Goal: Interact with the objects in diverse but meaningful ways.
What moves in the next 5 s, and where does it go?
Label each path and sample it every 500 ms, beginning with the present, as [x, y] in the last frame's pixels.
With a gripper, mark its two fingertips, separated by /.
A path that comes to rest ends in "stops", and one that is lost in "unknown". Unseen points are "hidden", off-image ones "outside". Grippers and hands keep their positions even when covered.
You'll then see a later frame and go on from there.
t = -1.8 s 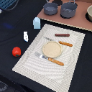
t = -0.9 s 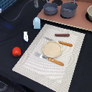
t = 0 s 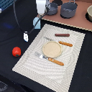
light blue milk carton: [37, 23] [37, 23] [37, 23] [37, 23] [37, 24] [37, 24] [37, 24] [37, 24] [38, 24] [40, 20] [41, 19]
gripper: [40, 15]/[39, 7] [40, 19]/[40, 12] [38, 22]/[38, 15] [38, 24]/[38, 16] [38, 23]/[38, 16] [37, 24]/[37, 17] [34, 27]/[35, 20] [35, 26]/[35, 19] [36, 24]/[36, 20] [39, 20]/[39, 15] [40, 17]/[41, 13]

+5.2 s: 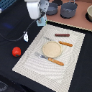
light blue milk carton: [41, 19] [37, 29] [33, 39] [29, 50] [29, 58] [30, 61] [30, 64] stops
gripper: [39, 19]/[41, 14] [34, 28]/[37, 23] [29, 38]/[33, 33] [25, 48]/[30, 42] [23, 57]/[29, 51] [26, 64]/[32, 57] [23, 68]/[33, 56] [24, 59]/[34, 47] [26, 50]/[34, 39] [16, 47]/[28, 39] [10, 47]/[24, 42]

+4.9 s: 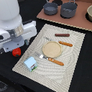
red toy tomato: [17, 52] [17, 52] [15, 52] [14, 53] [14, 53] [14, 53] [15, 53] [15, 52] [19, 45] [30, 32] [41, 25]
gripper: [11, 47]/[25, 41] [7, 48]/[21, 45] [4, 50]/[18, 49] [4, 51]/[18, 49] [5, 51]/[19, 49] [6, 50]/[19, 48] [9, 50]/[18, 49] [9, 50]/[17, 49] [12, 43]/[21, 41] [24, 29]/[32, 26] [36, 22]/[43, 19]

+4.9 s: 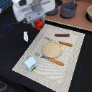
red toy tomato: [39, 25] [47, 24] [51, 25] [51, 29] [51, 29] [51, 30] stops
gripper: [34, 23]/[41, 20] [43, 20]/[48, 17] [47, 25]/[52, 22] [47, 27]/[52, 24] [46, 27]/[53, 22] [46, 23]/[53, 17] [39, 26]/[47, 21] [32, 30]/[42, 26] [27, 33]/[37, 28] [23, 35]/[33, 31] [20, 37]/[30, 33]

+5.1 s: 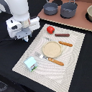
white and blue toy fish: [26, 37] [27, 36] [29, 34] [32, 29] [36, 26] [40, 27] [43, 29] [45, 37] [47, 44] [47, 46] [48, 48]
gripper: [21, 37]/[29, 34] [24, 36]/[27, 34] [24, 33]/[29, 32] [27, 28]/[31, 27] [33, 26]/[38, 24] [37, 27]/[42, 25] [39, 29]/[44, 27] [42, 35]/[47, 34] [43, 42]/[48, 42] [44, 44]/[48, 44] [45, 46]/[49, 47]

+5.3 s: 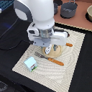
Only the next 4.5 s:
gripper: [43, 45]/[52, 47] [43, 37]/[56, 39] [50, 27]/[64, 27] [56, 22]/[68, 17] [60, 19]/[68, 13] [63, 20]/[71, 14] [64, 21]/[68, 14] [67, 26]/[71, 18] [68, 30]/[73, 22] [67, 33]/[68, 25]

